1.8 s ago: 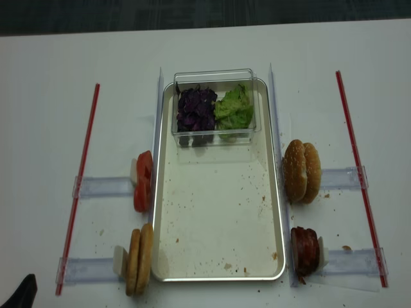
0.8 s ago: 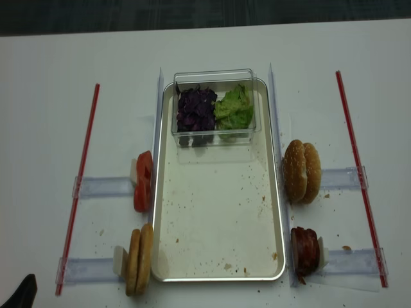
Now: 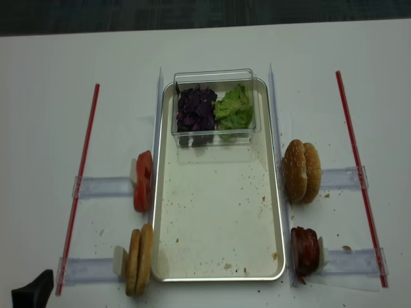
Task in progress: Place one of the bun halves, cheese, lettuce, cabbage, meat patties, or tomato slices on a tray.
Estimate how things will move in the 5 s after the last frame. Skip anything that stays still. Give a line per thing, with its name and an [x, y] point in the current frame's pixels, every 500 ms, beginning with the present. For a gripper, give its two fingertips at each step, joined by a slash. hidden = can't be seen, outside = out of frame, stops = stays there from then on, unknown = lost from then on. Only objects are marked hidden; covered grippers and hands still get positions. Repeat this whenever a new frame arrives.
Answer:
black robot gripper: [48, 270]/[52, 271] [60, 250]/[66, 251] [73, 230]/[80, 231] [82, 227]/[89, 229] [103, 243]/[111, 246] [132, 269]/[144, 272] [149, 282]/[165, 285] [155, 273]/[172, 277] [154, 267]/[173, 272] [148, 261]/[168, 266] [143, 257]/[164, 263]

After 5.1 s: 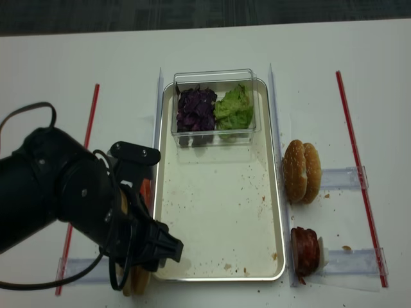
plain bun half with pale cut face: [145, 259] [144, 260] [143, 260] [139, 258] [140, 256] [145, 238] [152, 218] [164, 213] [195, 211] [212, 213] [218, 206]
plain golden-brown bun half: [130, 262] [127, 264] [124, 264] [125, 264] [127, 264] [132, 264] [141, 269] stops
black robot gripper: [143, 257]/[162, 262] [139, 259]/[159, 264] [136, 259]/[155, 264] [136, 255]/[146, 258] [137, 254]/[146, 256] [142, 233]/[152, 236] [148, 213]/[158, 215] [159, 208]/[169, 211] [189, 208]/[199, 212] [202, 209]/[213, 211] [208, 204]/[217, 202]

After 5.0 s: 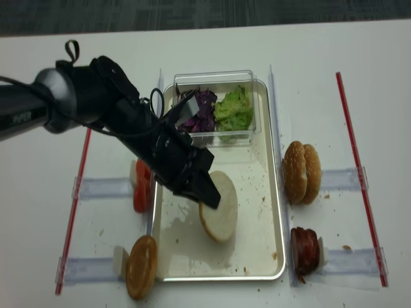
plain bun half with pale cut face: [218, 207] [215, 201] [216, 199] [214, 199] [213, 200] [211, 201] [215, 204] stops
black robot gripper: [208, 204]/[218, 203] [205, 198]/[215, 196] [205, 196]/[215, 194] [202, 197]/[212, 195] [197, 196]/[211, 192] [191, 194]/[214, 192] [193, 191]/[217, 189] [181, 177]/[208, 178] [171, 138]/[201, 147] [162, 127]/[194, 140] [153, 121]/[183, 136]

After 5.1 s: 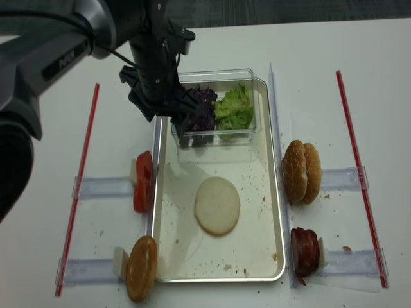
black robot gripper: [150, 120]/[180, 135] [113, 109]/[146, 120] [88, 105]/[121, 113] [73, 122]/[103, 128] [60, 147]/[86, 150] [47, 171]/[69, 172] [32, 205]/[49, 207] [33, 247]/[40, 249] [43, 276]/[48, 277] [43, 283]/[48, 283] [40, 280]/[45, 280]

